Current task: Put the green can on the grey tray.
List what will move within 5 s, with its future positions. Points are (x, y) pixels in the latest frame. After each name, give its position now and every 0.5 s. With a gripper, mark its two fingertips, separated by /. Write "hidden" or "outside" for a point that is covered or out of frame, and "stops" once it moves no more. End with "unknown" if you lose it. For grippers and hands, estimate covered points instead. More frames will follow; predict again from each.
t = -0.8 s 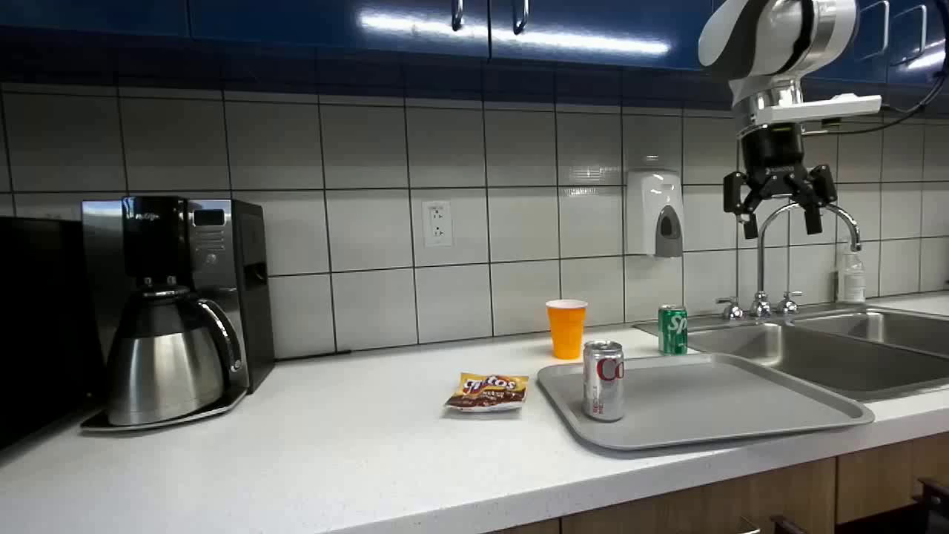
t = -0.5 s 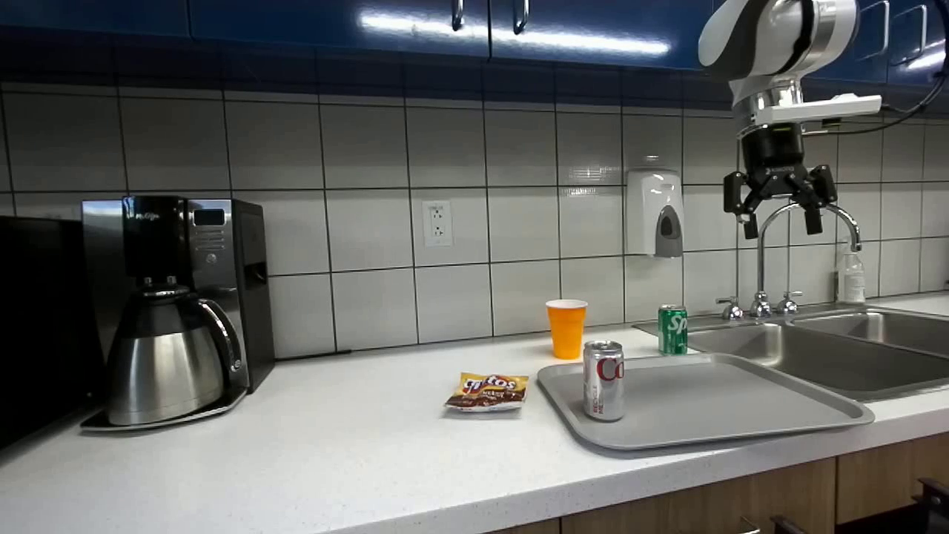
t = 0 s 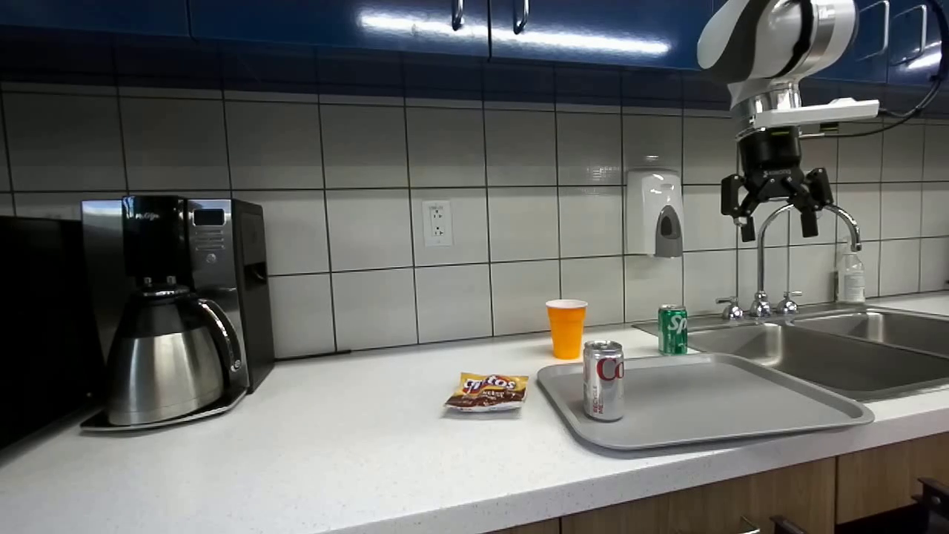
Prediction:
gripper: (808, 237)/(754, 242) (794, 265)/(743, 271) (776, 290)/(728, 296) (763, 309)/(716, 314) (742, 316)/(697, 321) (722, 321)/(679, 325) (709, 322)/(668, 326) (701, 326)/(659, 329) (693, 329)/(657, 332) (688, 330)/(661, 332) (685, 315)/(658, 316)

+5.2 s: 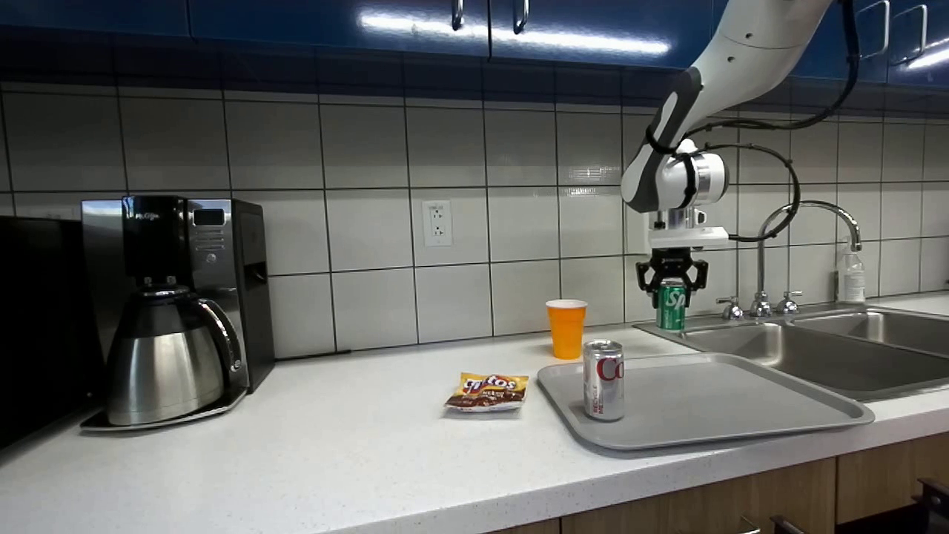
green soda can: (672, 304) (680, 296) (695, 309) (710, 324) (724, 339) (734, 355) (738, 365) stops
gripper: (686, 307)/(658, 308) (694, 299)/(665, 300) (707, 303)/(677, 304) (724, 321)/(693, 323) (739, 340)/(707, 344) (747, 352)/(717, 358) (749, 360)/(721, 367) (753, 351)/(712, 362) (738, 327)/(697, 336) (722, 302)/(679, 308) (707, 281)/(665, 285)

